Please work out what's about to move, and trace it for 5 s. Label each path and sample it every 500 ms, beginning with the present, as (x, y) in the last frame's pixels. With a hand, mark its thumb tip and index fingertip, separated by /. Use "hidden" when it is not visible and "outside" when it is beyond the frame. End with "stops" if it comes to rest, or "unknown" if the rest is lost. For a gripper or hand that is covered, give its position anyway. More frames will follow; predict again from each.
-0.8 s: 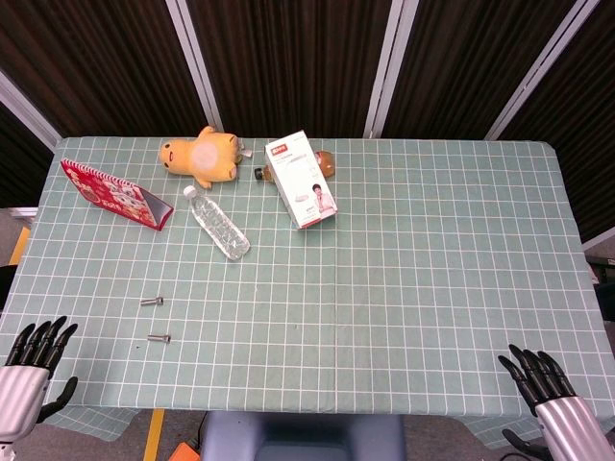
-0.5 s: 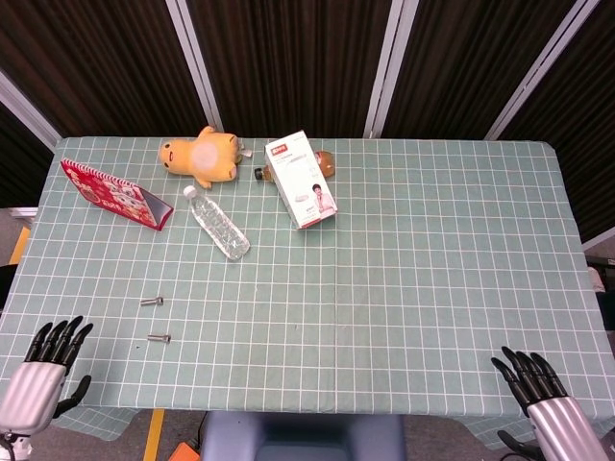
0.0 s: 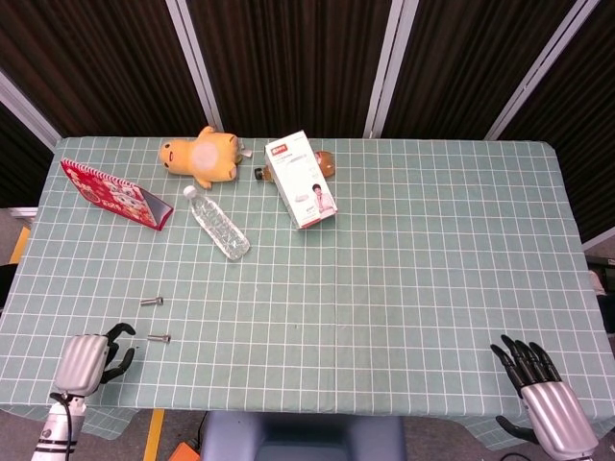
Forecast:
left robot hand: (132, 350)/(134, 333) (142, 346)/(143, 332) (148, 343)/(149, 332) (151, 342)/(152, 334) (153, 340)/(152, 334) (156, 338)/(155, 332) (159, 336)/(159, 327) (147, 330)/(148, 312) (133, 319)/(133, 301) (140, 314)/(140, 298) (145, 312)/(145, 299)

